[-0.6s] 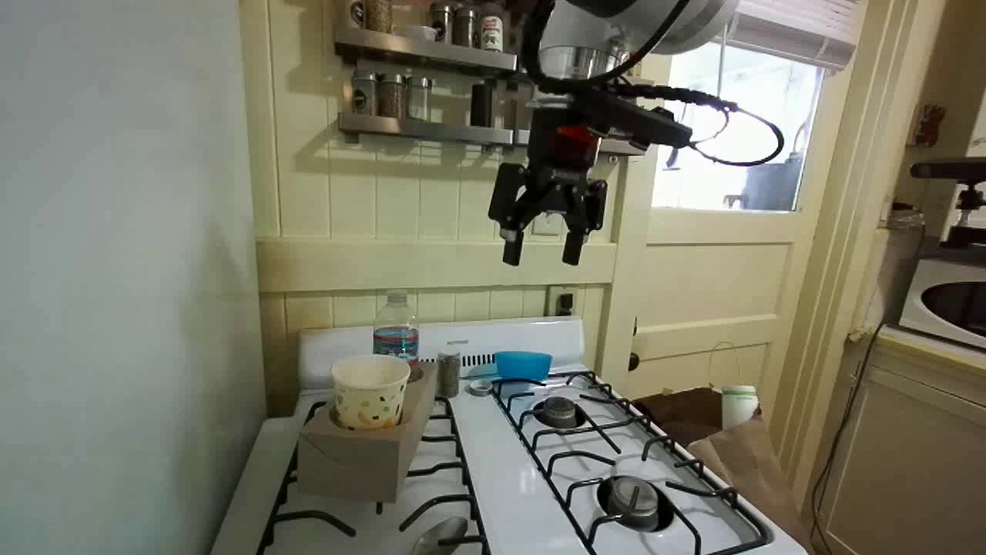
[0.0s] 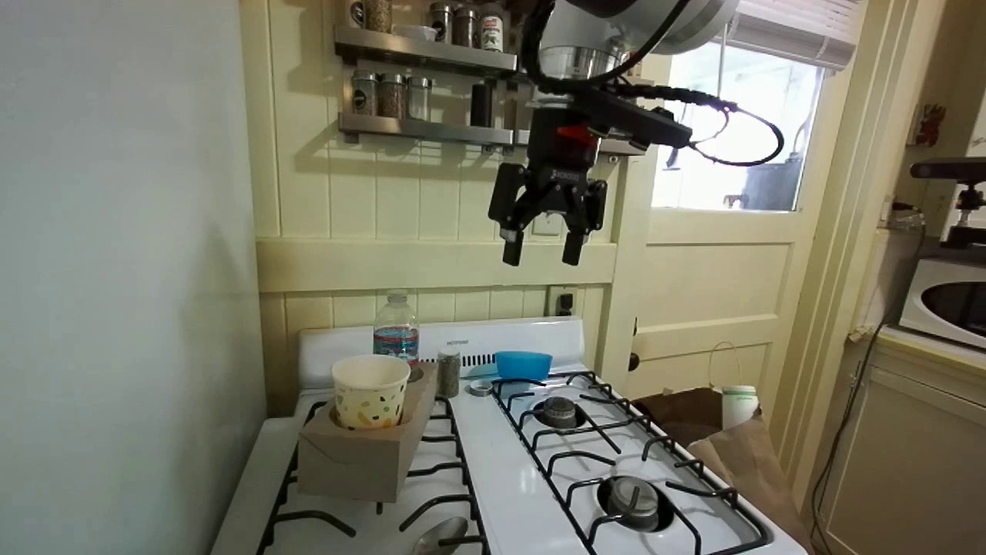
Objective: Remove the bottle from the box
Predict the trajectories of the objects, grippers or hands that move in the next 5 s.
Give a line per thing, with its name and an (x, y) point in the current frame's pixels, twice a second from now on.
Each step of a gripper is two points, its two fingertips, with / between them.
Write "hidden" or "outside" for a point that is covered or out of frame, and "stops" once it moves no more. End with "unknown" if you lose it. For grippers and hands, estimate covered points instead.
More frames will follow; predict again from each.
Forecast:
clear plastic water bottle: (396, 359) (396, 359) (396, 359) (396, 359) (396, 359) (396, 359) (396, 359) (396, 359) (393, 354) (387, 328) (389, 300)
brown cardboard box: (368, 435) (368, 435) (368, 435) (368, 435) (368, 435) (368, 435) (368, 435) (368, 435) (366, 434) (363, 430) (370, 414)
gripper: (569, 263)/(515, 264) (549, 254)/(496, 254) (482, 263)/(432, 267) (433, 283)/(383, 288) (412, 288)/(365, 294) (416, 284)/(372, 289) (414, 293)/(378, 299) (408, 298)/(382, 303) (402, 296)/(385, 299) (395, 267)/(378, 270) (399, 238)/(381, 240)

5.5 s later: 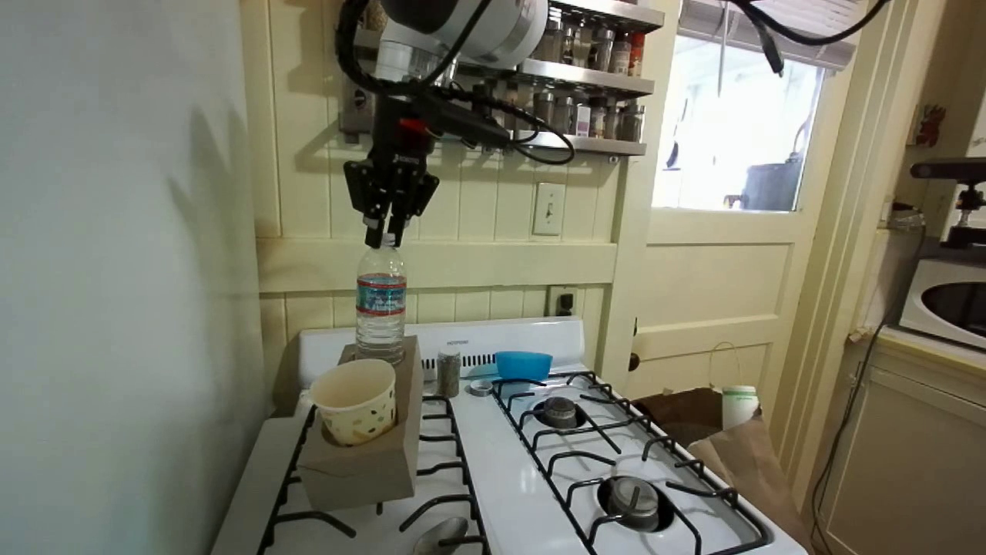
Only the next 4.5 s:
clear plastic water bottle: (380, 307) (410, 292) (439, 278) (470, 276) (507, 320) (528, 350) (519, 351) (507, 352) (495, 361) (490, 370)
patterned paper cup: (356, 402) (364, 402) (372, 401) stops
gripper: (393, 243)/(376, 245) (408, 249)/(393, 252) (410, 214)/(395, 215) (498, 212)/(481, 212) (551, 265)/(534, 263) (551, 303)/(534, 301) (537, 304)/(520, 303) (523, 298)/(507, 299) (505, 306)/(489, 308) (498, 314)/(482, 316)

